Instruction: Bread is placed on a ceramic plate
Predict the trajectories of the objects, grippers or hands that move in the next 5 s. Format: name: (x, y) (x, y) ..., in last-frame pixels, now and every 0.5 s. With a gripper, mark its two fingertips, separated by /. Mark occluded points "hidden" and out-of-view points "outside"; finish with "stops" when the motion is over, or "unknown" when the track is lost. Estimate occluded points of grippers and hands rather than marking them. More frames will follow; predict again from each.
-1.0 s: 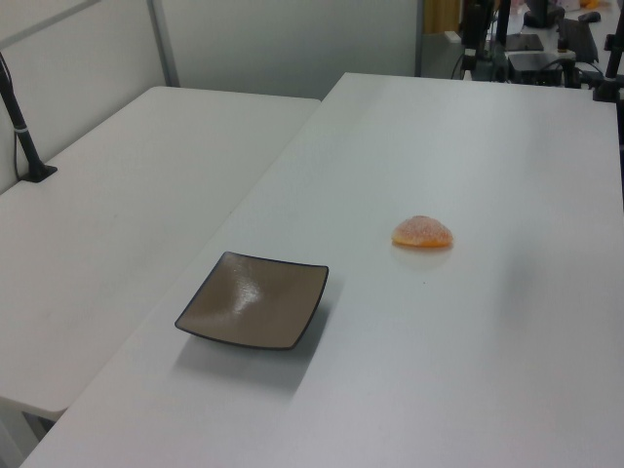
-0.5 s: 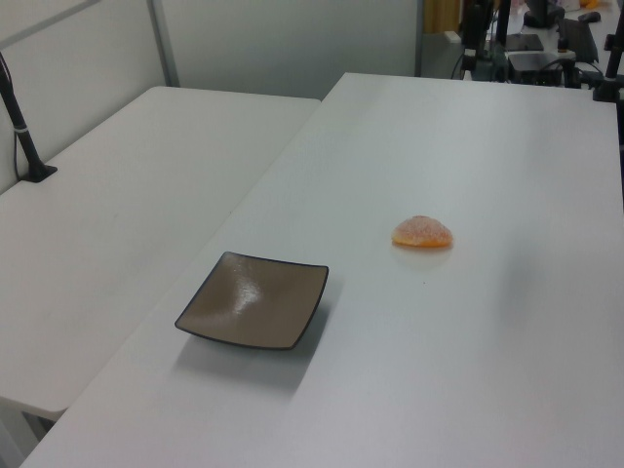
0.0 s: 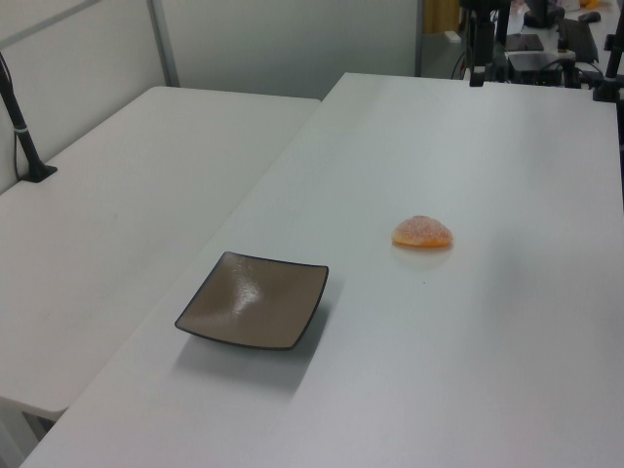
sugar-dusted bread roll: (422, 233) (422, 233) (422, 233) (422, 233) (422, 233) (422, 235) (418, 226) (396, 182) (348, 188) (298, 244) (270, 274)
gripper: (470, 70)/(475, 87) (450, 108)/(455, 127) (429, 157)/(432, 178) (420, 199)/(422, 223) (424, 220)/(427, 246) (427, 232)/(429, 248) (425, 233)/(426, 239) (403, 187)/(403, 192) (353, 196)/(353, 201) (300, 250)/(299, 255) (268, 278)/(265, 285)

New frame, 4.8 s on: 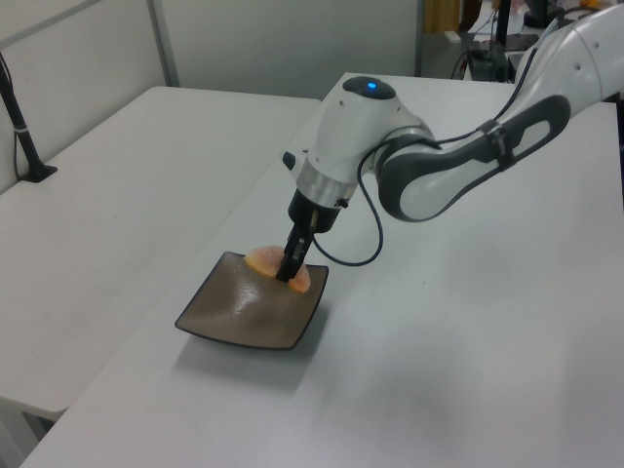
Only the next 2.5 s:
sugar-dusted bread roll: (278, 268) (263, 280) (262, 296) stops
gripper: (284, 271)/(282, 278) (268, 282)/(264, 294) (274, 270)/(264, 299) (273, 240)/(261, 269) (333, 135)/(319, 160) (450, 81)/(434, 103)

